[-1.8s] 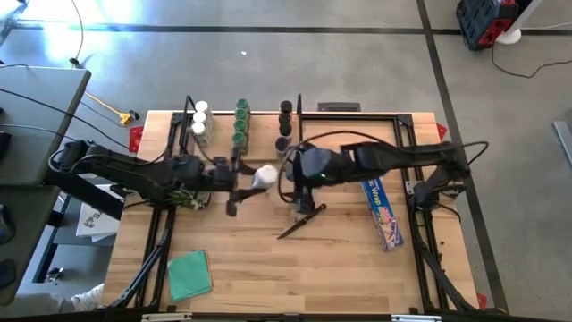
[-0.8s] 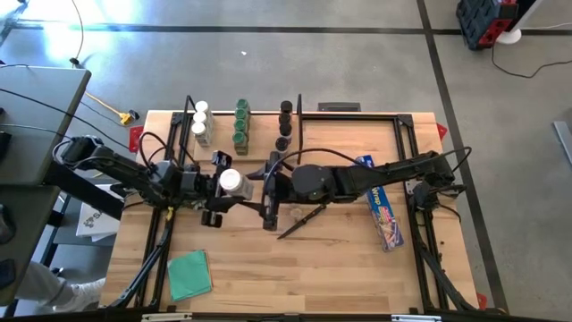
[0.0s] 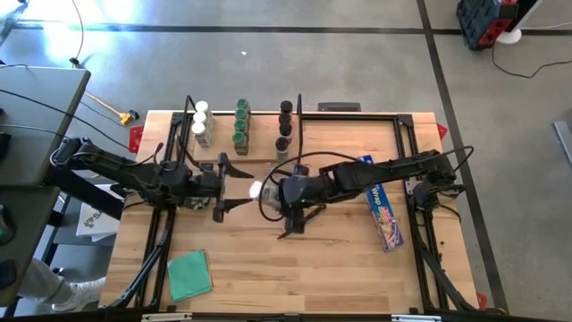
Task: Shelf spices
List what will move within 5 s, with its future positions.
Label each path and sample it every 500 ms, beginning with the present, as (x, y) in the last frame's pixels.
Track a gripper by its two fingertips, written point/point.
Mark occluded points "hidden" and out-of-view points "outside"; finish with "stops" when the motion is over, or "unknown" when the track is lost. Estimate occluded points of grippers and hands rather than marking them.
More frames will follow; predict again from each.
robot's left gripper: (255, 177)/(254, 199) (262, 184)/(260, 204) (275, 195)/(271, 214) (279, 196)/(276, 214) (279, 197)/(277, 210) (227, 161)/(227, 173) (201, 146)/(202, 157) (201, 145)/(203, 155) (201, 146)/(203, 156) (200, 144)/(203, 156) (197, 141)/(199, 154)
robot's right gripper: (274, 208)/(275, 195) (289, 212)/(290, 200) (287, 215)/(288, 204) (289, 215)/(290, 204) (289, 216)/(290, 205) (299, 228)/(302, 207) (301, 244)/(305, 222) stops

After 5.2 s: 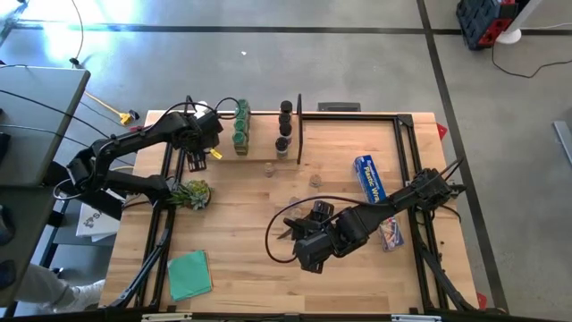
robot's left gripper: (195, 141)/(198, 154) (194, 139)/(197, 151) (192, 136)/(195, 149) (190, 131)/(193, 143) (213, 138)/(216, 150) (208, 138)/(211, 149) (206, 137)/(209, 147) (194, 149)/(199, 158) (200, 147)/(207, 155) (198, 145)/(205, 152) (204, 134)/(211, 141)
robot's right gripper: (301, 247)/(306, 225) (301, 247)/(305, 226) (299, 248)/(303, 226) (299, 248)/(303, 226) (298, 248)/(302, 226) (298, 248)/(302, 226) (298, 248)/(302, 226) (298, 248)/(302, 226) (298, 248)/(302, 226) (298, 248)/(303, 226) (294, 237)/(298, 215)

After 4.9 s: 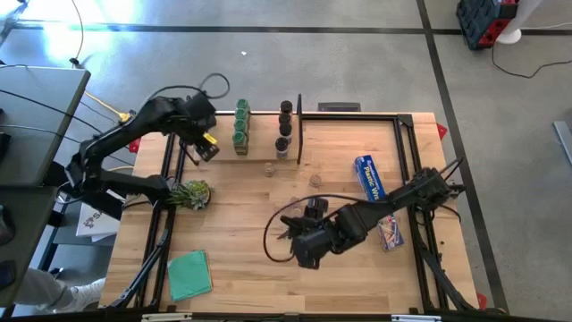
robot's left gripper: (202, 141)/(208, 148) (210, 121)/(216, 130) (222, 145)/(221, 156) (224, 161)/(220, 174) (224, 163)/(221, 176) (224, 164)/(221, 177) (224, 164)/(221, 177) (226, 170)/(223, 182) (233, 165)/(233, 176) (237, 167)/(237, 179) (238, 167)/(238, 179)
robot's right gripper: (296, 243)/(300, 221) (283, 209)/(287, 188) (276, 200)/(280, 182) (288, 204)/(299, 189) (290, 211)/(301, 198) (291, 209)/(298, 200) (280, 206)/(284, 197) (261, 185)/(264, 175) (247, 185)/(249, 175) stops

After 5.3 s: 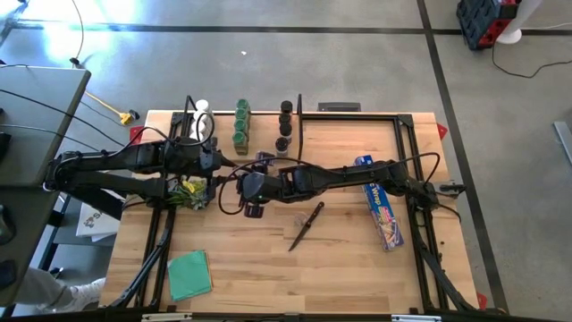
small clear spice jar: hidden hidden hidden hidden (252, 156) (245, 159) (238, 159) hidden hidden hidden hidden
robot's left gripper: (238, 167)/(238, 179) (238, 167)/(238, 179) (238, 167)/(238, 179) (219, 163)/(219, 175) (213, 162)/(213, 173) (214, 162)/(214, 173) (225, 153)/(226, 165) (234, 159)/(235, 171) (236, 162)/(236, 174) (241, 159)/(241, 172) (240, 159)/(240, 172)
robot's right gripper: (240, 185)/(243, 174) (239, 185)/(242, 174) (237, 184)/(240, 173) (245, 163)/(250, 154) (247, 156)/(255, 150) (238, 156)/(244, 149) (236, 176)/(237, 165) (239, 178)/(240, 167) (240, 176)/(242, 165) stops

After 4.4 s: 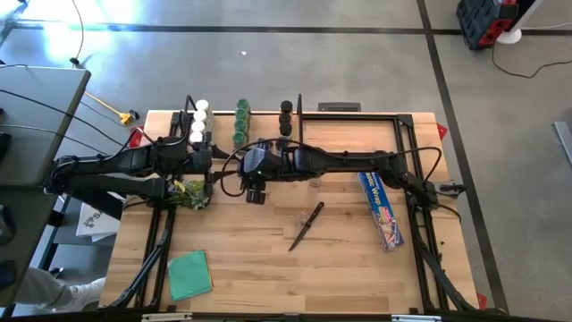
robot's left gripper: (238, 159)/(238, 171) (244, 160)/(245, 172) (223, 150)/(225, 162) (229, 144)/(232, 155) stops
robot's right gripper: (241, 178)/(243, 167) (243, 179)/(244, 168) (254, 154)/(255, 144) (257, 148)/(258, 139) (268, 163)/(268, 154) (274, 158)/(274, 148) (260, 148)/(260, 139) (256, 154)/(256, 145) (259, 156)/(259, 147) (261, 156)/(261, 142) (261, 150)/(261, 136)

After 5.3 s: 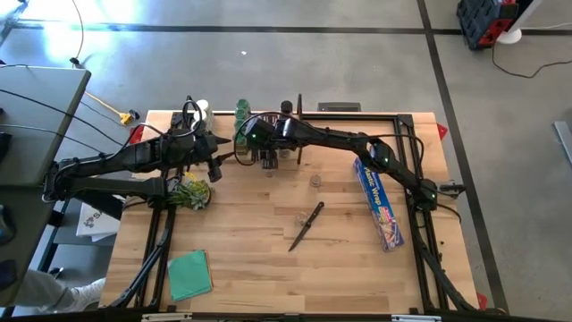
robot's right gripper: (261, 151)/(261, 137) (267, 178)/(265, 164) (269, 184)/(267, 171) (277, 169)/(275, 155) (291, 157)/(291, 142) (288, 157)/(289, 143) (284, 156)/(284, 142) (278, 162)/(277, 147) (267, 181)/(264, 167) (267, 189)/(265, 175) (270, 189)/(266, 175)

